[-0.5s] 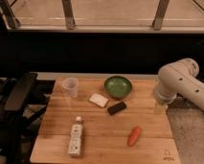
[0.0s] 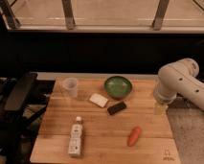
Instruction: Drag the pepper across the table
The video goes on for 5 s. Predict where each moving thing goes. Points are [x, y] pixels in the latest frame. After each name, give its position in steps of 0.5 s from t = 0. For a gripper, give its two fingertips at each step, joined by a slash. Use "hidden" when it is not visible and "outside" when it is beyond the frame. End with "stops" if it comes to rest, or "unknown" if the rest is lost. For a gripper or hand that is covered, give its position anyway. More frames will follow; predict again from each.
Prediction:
robot's right gripper: [156, 115]/[151, 97] [156, 115]/[151, 97] [156, 115]/[151, 97] [156, 116]/[151, 97] [145, 117]/[139, 99] [138, 118]/[132, 101] [133, 121]/[128, 104] [133, 123]/[124, 107] [142, 128]/[125, 116] [135, 127]/[120, 114] [134, 131]/[120, 117]

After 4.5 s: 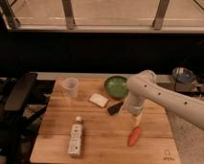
robot's right gripper: [135, 127]/[120, 114] [134, 131]/[120, 117] [134, 133]/[120, 119] [139, 134]/[124, 121] [145, 141]/[130, 127] [140, 140]/[125, 126] [138, 140]/[125, 127] [137, 140]/[124, 127] [140, 142]/[123, 125] [142, 144]/[125, 128] [139, 142]/[126, 130]

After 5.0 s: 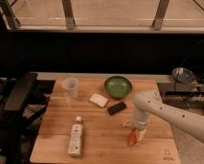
red pepper: [134, 136] [135, 135] [135, 134] [135, 132] [136, 131] [136, 129] [137, 128] [137, 127] [137, 125] [138, 124] [138, 123]
robot's right gripper: [139, 142]/[126, 130] [138, 141]/[128, 132] [133, 136]/[131, 134] [133, 133]/[131, 132] [133, 130]/[131, 129] [134, 129]/[132, 127] [135, 127]/[134, 126] [137, 126]/[135, 124] stops

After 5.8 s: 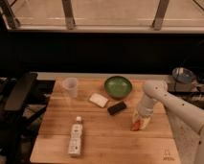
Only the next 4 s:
red pepper: [138, 123] [139, 122] [140, 120] [141, 119] [141, 117] [142, 115] [144, 114] [146, 113] [149, 112]
robot's right gripper: [137, 126]/[136, 124] [137, 126]/[136, 124] [138, 124]/[137, 123] [143, 114]/[142, 113] [142, 117]/[141, 116] [142, 117]/[141, 115] [142, 116]/[141, 115] [145, 114]/[144, 113] [148, 114]/[147, 112]

